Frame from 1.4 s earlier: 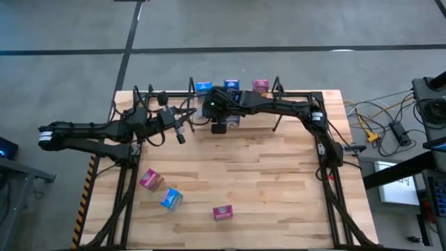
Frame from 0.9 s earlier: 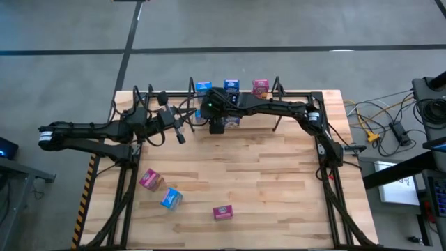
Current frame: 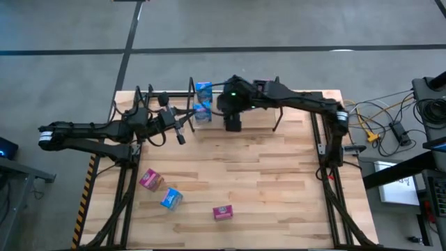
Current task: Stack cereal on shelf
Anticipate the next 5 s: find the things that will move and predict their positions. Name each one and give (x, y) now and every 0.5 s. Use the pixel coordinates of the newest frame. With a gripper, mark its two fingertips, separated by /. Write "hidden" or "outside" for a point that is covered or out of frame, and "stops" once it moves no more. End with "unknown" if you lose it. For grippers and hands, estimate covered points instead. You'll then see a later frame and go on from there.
robot's left gripper: (197, 110)/(197, 110) (199, 111)/(199, 111) (209, 115)/(211, 119) (204, 107)/(208, 118) (201, 99)/(204, 109) (203, 99)/(206, 109) (204, 99)/(206, 109) (201, 100)/(204, 112) (201, 103)/(204, 113) (202, 103)/(204, 112) (203, 107)/(204, 114)
robot's right gripper: (220, 114)/(220, 106) (232, 127)/(232, 120) (246, 134)/(245, 127) (256, 136)/(255, 128) (265, 135)/(264, 128) (269, 135)/(268, 128) stops

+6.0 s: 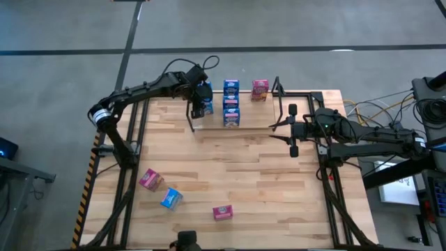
robot's left gripper: (205, 100)/(206, 107) (205, 99)/(205, 106) (205, 100)/(206, 107) (205, 100)/(206, 107) (205, 100)/(206, 107) (206, 98)/(207, 107) (204, 96)/(206, 106) (208, 119)/(208, 130) (211, 146)/(210, 158) (216, 168)/(214, 181) (208, 188)/(206, 202)
robot's right gripper: (268, 135)/(268, 128) (268, 135)/(268, 128) (268, 135)/(268, 128) (268, 135)/(268, 128) (268, 135)/(268, 128) (268, 135)/(268, 128) (268, 130)/(269, 123) (268, 132)/(268, 125) (259, 152)/(257, 145) (254, 178)/(251, 171) (252, 208)/(249, 200)

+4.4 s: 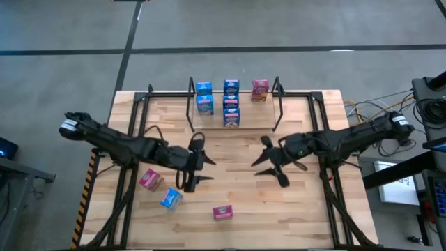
robot's left gripper: (216, 164)/(214, 177) (211, 187)/(208, 201) (200, 186)/(200, 200) (200, 185)/(201, 198) stops
robot's right gripper: (254, 174)/(251, 167) (254, 207)/(250, 199) (239, 217)/(236, 210) (231, 217)/(230, 214) (230, 214)/(228, 210) (222, 220)/(218, 204) (222, 218)/(219, 203) (222, 216)/(219, 205) stops

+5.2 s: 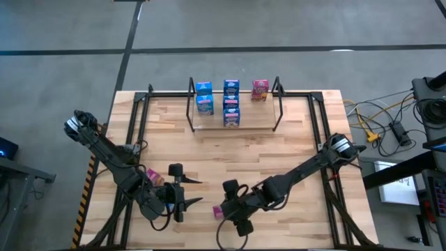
pink cereal box: (222, 212) (222, 212) (222, 212) (223, 212) (223, 213) (231, 203) (249, 175) (258, 139) (263, 112) (261, 103) (260, 102)
robot's left gripper: (202, 184)/(202, 197) (202, 184)/(202, 198) (202, 184)/(202, 198) (202, 184)/(202, 198) (202, 184)/(202, 198) (202, 183)/(203, 197) (203, 182)/(204, 195) (204, 181)/(205, 195) (208, 175)/(209, 189) (207, 155)/(211, 166) (206, 152)/(210, 163)
robot's right gripper: (224, 217)/(221, 207) (223, 220)/(219, 205) (222, 216)/(219, 204) (222, 217)/(219, 206) (222, 216)/(219, 207) (232, 208)/(228, 199) (251, 179)/(248, 171) (261, 141)/(260, 133) (263, 115)/(263, 108) (260, 105)/(261, 98) (257, 103)/(257, 97)

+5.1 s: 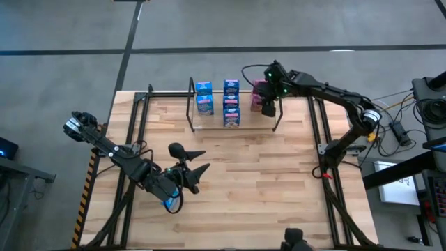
robot's left gripper: (206, 152)/(210, 163) (206, 151)/(210, 163) (206, 152)/(210, 163) (206, 152)/(210, 163) (206, 152)/(210, 163) (206, 152)/(210, 163) (206, 152)/(210, 163) (206, 152)/(210, 163) (206, 152)/(210, 163) (204, 151)/(210, 163) (208, 176)/(212, 187)
robot's right gripper: (257, 103)/(258, 97) (257, 102)/(258, 93) (252, 94)/(253, 89) (250, 93)/(250, 93) (252, 96)/(252, 96) (253, 99)/(253, 99) (255, 98)/(255, 98) (267, 104)/(267, 104) (266, 100)/(266, 99) (254, 114)/(254, 114) (249, 137)/(249, 137)

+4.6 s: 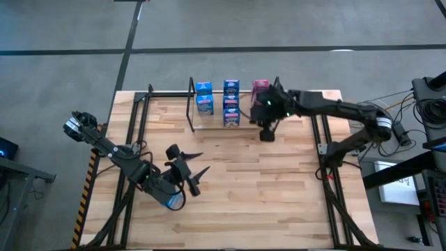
light blue cereal box: (171, 199) (171, 199) (171, 199) (171, 199) (171, 199) (171, 199) (171, 199) (172, 199) (177, 202) (193, 188) (207, 147)
robot's left gripper: (203, 153)/(209, 165) (205, 184)/(209, 193) (183, 204)/(191, 207) (166, 202)/(177, 206) (163, 198)/(174, 203) (165, 195)/(176, 200) (165, 194)/(177, 200) (168, 196)/(177, 200) (172, 198)/(179, 203) (197, 183)/(201, 191) (211, 140)/(210, 148)
robot's right gripper: (250, 122)/(250, 122) (249, 141)/(249, 141) (246, 148)/(246, 148) (247, 149)/(247, 149) (247, 149)/(247, 149) (246, 149)/(246, 148) (246, 148)/(246, 148) (246, 148)/(246, 148) (247, 149)/(247, 149) (251, 152)/(251, 152) (257, 158)/(257, 158)

